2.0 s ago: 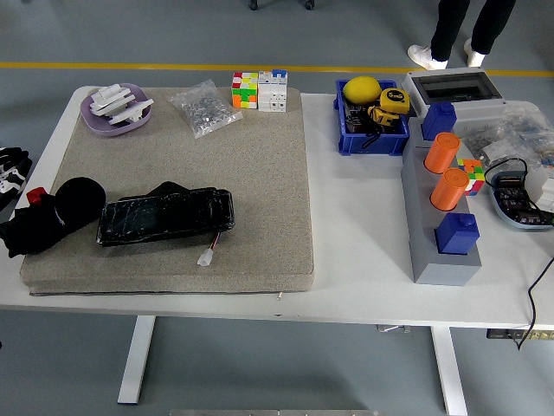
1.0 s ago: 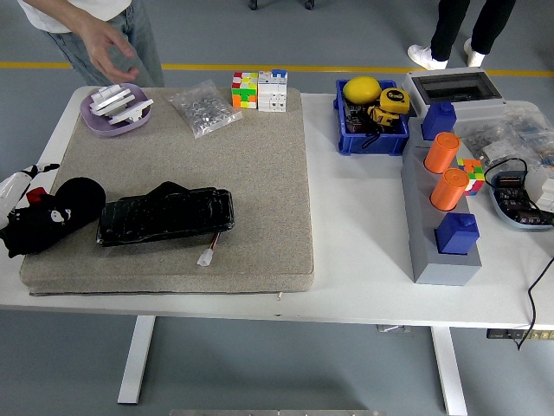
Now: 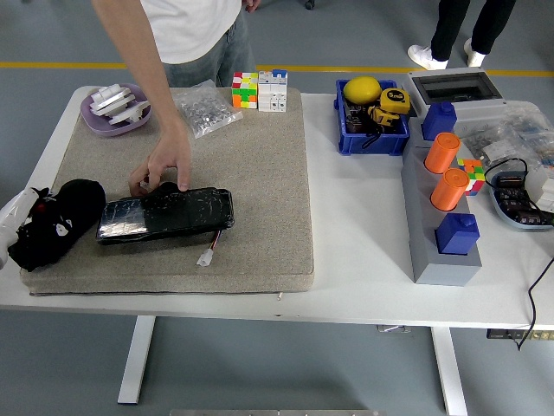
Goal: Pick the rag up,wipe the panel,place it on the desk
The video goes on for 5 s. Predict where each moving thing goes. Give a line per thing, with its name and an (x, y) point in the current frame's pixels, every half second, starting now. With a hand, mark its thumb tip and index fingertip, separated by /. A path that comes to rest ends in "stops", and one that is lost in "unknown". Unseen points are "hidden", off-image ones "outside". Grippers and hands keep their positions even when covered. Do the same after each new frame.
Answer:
black rag: (56, 224) (68, 205) (99, 212) (147, 212) (189, 213) (210, 218) (175, 211) (126, 207) (88, 209) (93, 210) (137, 209)
white and black robot hand: (74, 227)/(58, 198) (87, 208)/(72, 175) (115, 216)/(102, 182) (164, 218)/(153, 182) (204, 221)/(201, 184) (225, 227)/(222, 189) (191, 218)/(184, 181) (142, 212)/(131, 176) (105, 213)/(90, 179) (110, 214)/(95, 179) (153, 214)/(143, 177)
human hand on the right: (247, 6)/(249, 11) (261, 9)/(264, 13) (261, 7)/(262, 11) (263, 9)/(265, 13) (261, 10)/(263, 14) (260, 8)/(261, 12) (258, 8)/(260, 12) (258, 9)/(259, 14) (259, 10)/(261, 15) (259, 10)/(261, 15) outside

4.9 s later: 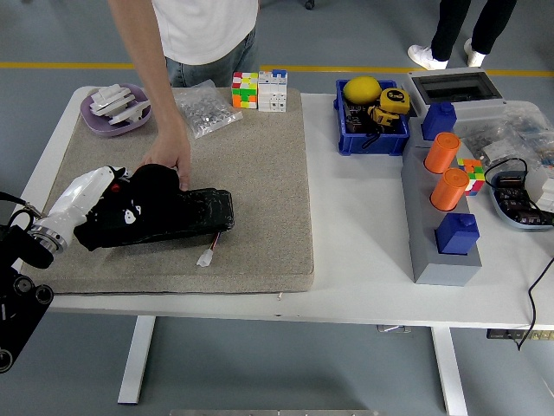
black rag: (127, 207) (176, 217) (211, 227) (197, 224) (151, 220) (104, 221) (87, 219) (115, 213) (165, 214) (201, 220) (203, 221)
white and black robot hand: (143, 212)/(132, 176) (192, 224)/(186, 185) (226, 236)/(225, 196) (212, 231)/(209, 193) (167, 226)/(159, 188) (122, 226)/(108, 190) (104, 223)/(88, 188) (131, 217)/(118, 181) (181, 221)/(173, 183) (216, 229)/(211, 190) (217, 230)/(213, 191)

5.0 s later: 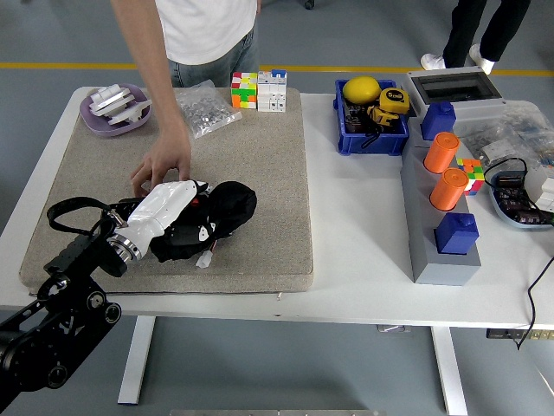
black rag: (203, 221) (158, 215) (114, 216) (79, 211) (68, 216) (65, 217) stops
white and black robot hand: (217, 230)/(213, 191) (174, 221)/(164, 183) (130, 220)/(115, 185) (95, 215)/(76, 181) (85, 219)/(64, 186) (78, 225)/(65, 183) (82, 218)/(66, 166) (88, 179)/(69, 147) (36, 139)/(35, 129) (37, 140)/(37, 130) (36, 144)/(36, 136)
human hand on the left: (184, 191)/(155, 191) (183, 191)/(154, 191) (182, 192)/(153, 191) (183, 191)/(153, 191) (172, 91)/(157, 96) (97, 14)/(91, 22) outside outside outside outside outside
human hand on the right: (256, 10)/(258, 14) (257, 10)/(259, 14) (258, 10)/(260, 14) (257, 10)/(259, 15) (265, 19)/(269, 25) (259, 43)/(266, 50) outside outside outside outside outside

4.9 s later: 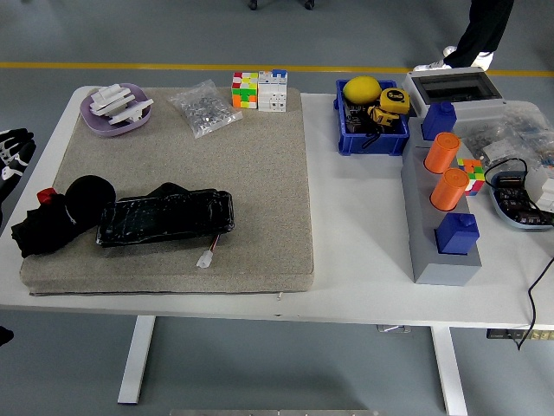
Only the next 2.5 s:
white and black robot hand: (34, 143)/(34, 135) (45, 149)/(43, 138) (53, 148)/(50, 136) (58, 146)/(54, 134) stops

